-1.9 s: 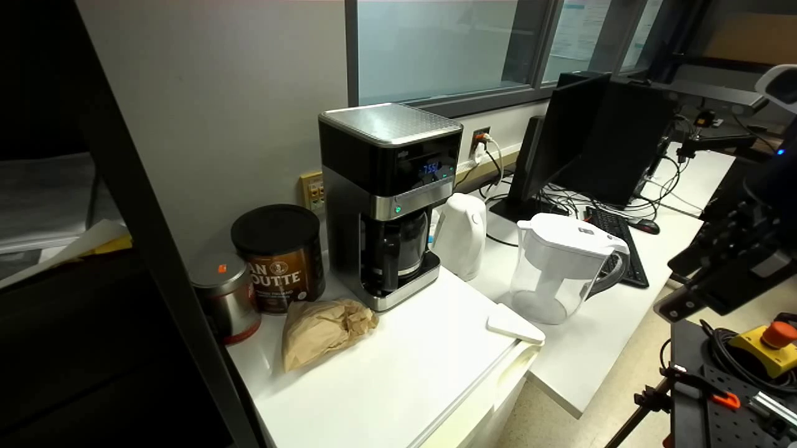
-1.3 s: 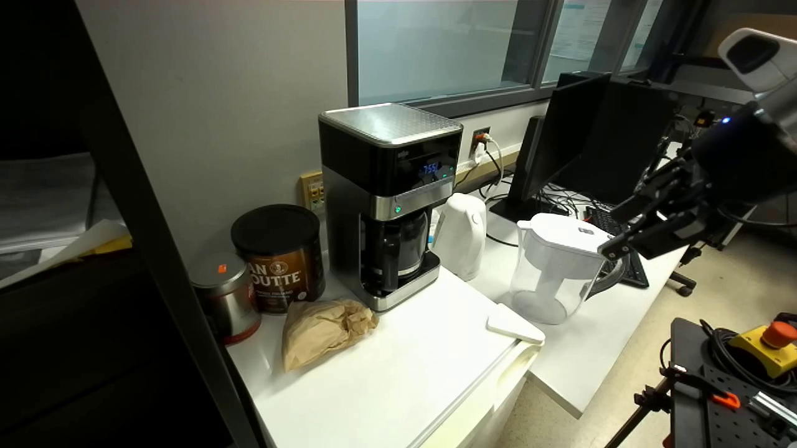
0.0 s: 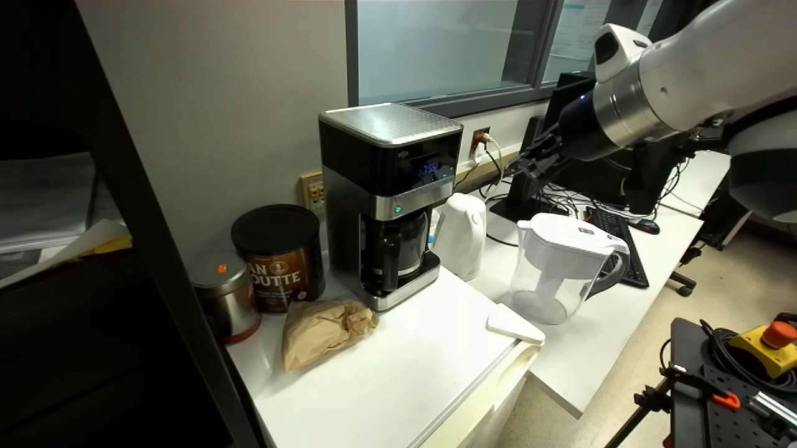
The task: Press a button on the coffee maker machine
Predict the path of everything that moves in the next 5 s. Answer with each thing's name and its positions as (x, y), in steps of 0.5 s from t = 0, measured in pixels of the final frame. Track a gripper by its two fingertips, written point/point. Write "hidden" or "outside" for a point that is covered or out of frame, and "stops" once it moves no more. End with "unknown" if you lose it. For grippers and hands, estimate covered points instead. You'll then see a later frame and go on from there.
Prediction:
gripper: (509, 169)/(509, 169) (486, 171)/(486, 171) (475, 177)/(475, 177) (473, 179)/(472, 179) (473, 177)/(473, 178) (471, 185)/(471, 186) (455, 185)/(455, 186) (447, 189)/(446, 189) (439, 202)/(439, 203) (457, 216)/(457, 216) (465, 192)/(464, 193)

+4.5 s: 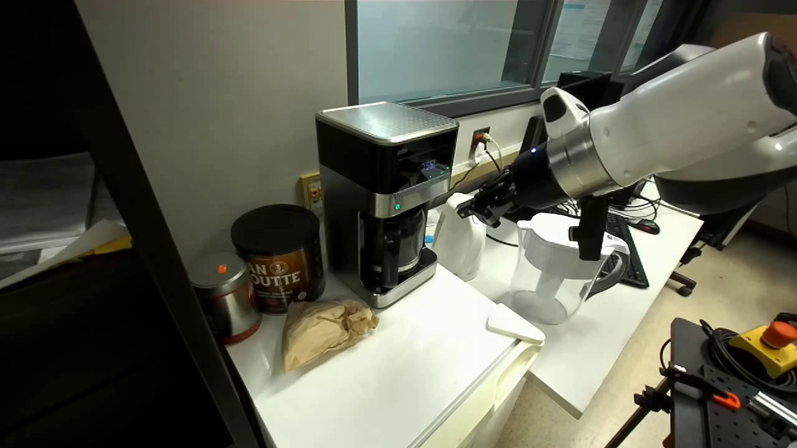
gripper: (458, 214)/(458, 215) (465, 192)/(465, 192) (467, 185)/(467, 185) (458, 180)/(458, 180) (450, 180)/(450, 181) (444, 178)/(444, 178) (443, 181)/(443, 181) (443, 181)/(442, 181) (443, 182)/(442, 183) (443, 184)/(442, 184) (445, 194)/(445, 194)

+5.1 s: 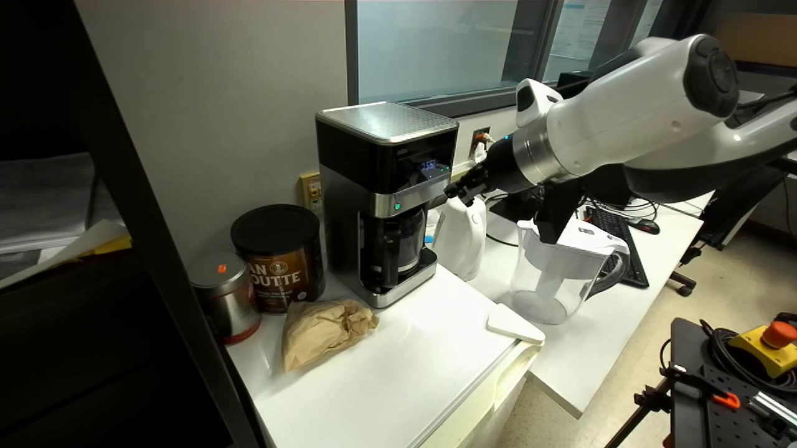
gripper: (447, 194)/(447, 194) (448, 198)/(448, 198) (442, 205)/(441, 205) (432, 206)/(431, 206) (421, 211)/(420, 211) (412, 210)/(412, 210) (407, 213)/(406, 213) (402, 213)/(402, 213) stops

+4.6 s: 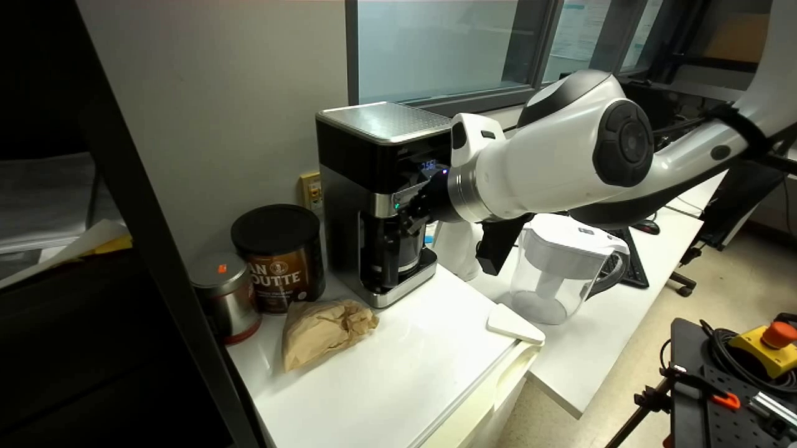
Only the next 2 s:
gripper: (399, 212)/(399, 212) (397, 212)/(397, 212) (398, 214)/(398, 215) (423, 220)/(422, 221) (470, 228)/(470, 228)

